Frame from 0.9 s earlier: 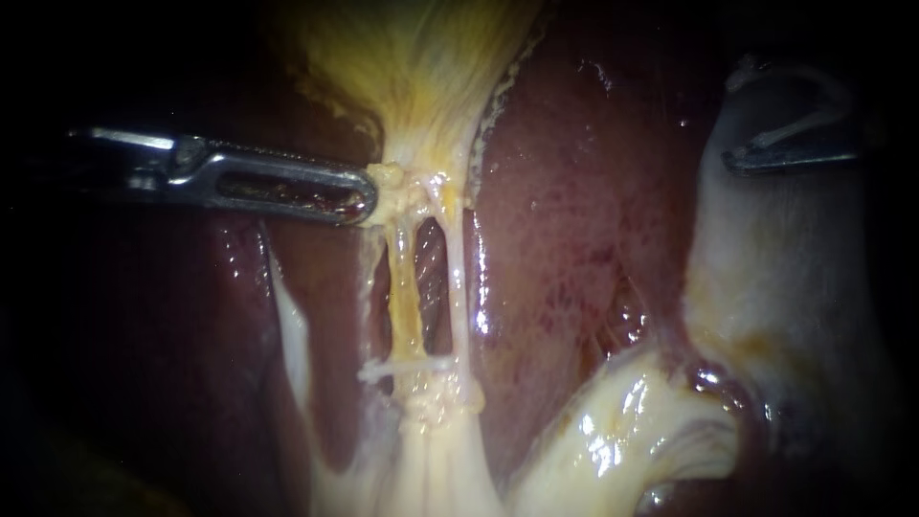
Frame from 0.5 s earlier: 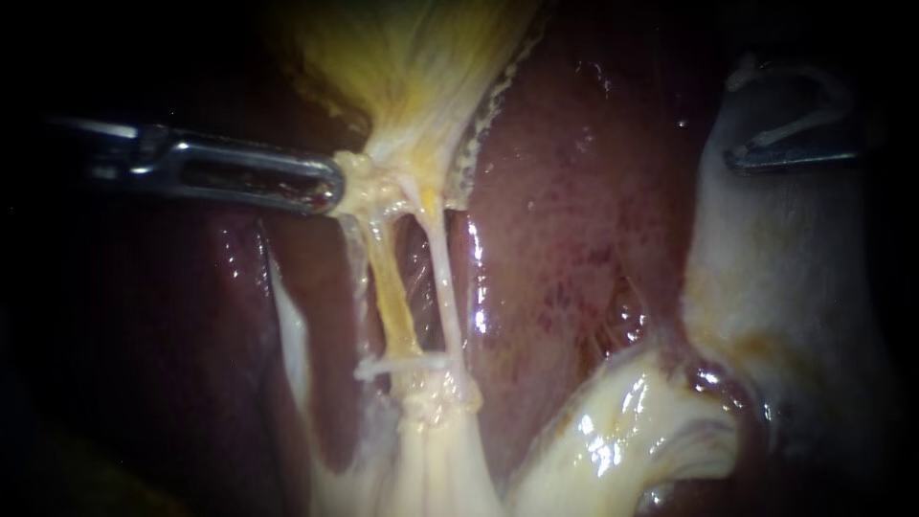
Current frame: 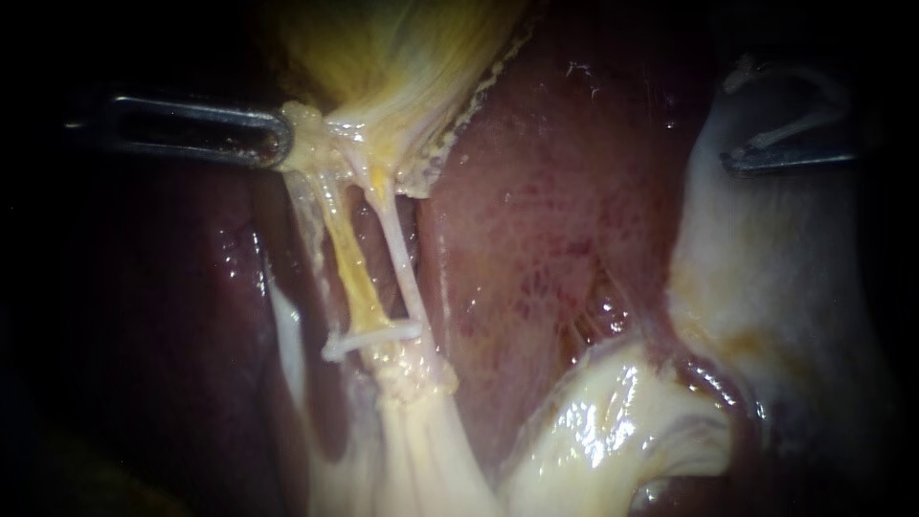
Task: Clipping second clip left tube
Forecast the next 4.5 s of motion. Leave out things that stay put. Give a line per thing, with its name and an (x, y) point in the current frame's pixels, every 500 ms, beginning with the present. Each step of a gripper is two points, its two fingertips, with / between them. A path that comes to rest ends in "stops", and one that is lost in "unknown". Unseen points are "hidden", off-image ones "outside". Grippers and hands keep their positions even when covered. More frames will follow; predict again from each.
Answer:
white surgical clip: (787, 106) (695, 169) (585, 239) (502, 282) (466, 292) (443, 306) (425, 311) (400, 317) (373, 330) (364, 336)
left gripper: (292, 141)/(289, 134) (294, 141)/(292, 134) (296, 142)/(293, 134) (298, 143)/(295, 136) (299, 144)/(296, 137) (301, 146)/(298, 138) (304, 147)/(301, 140) stops
right gripper: (735, 65)/(724, 164) (646, 126)/(635, 237) (534, 195)/(523, 303) (451, 240)/(441, 345) (419, 253)/(405, 353) (401, 268)/(386, 363) (385, 277)/(372, 367) (360, 287)/(348, 367) (329, 300)/(320, 379) (314, 328)/(307, 373)

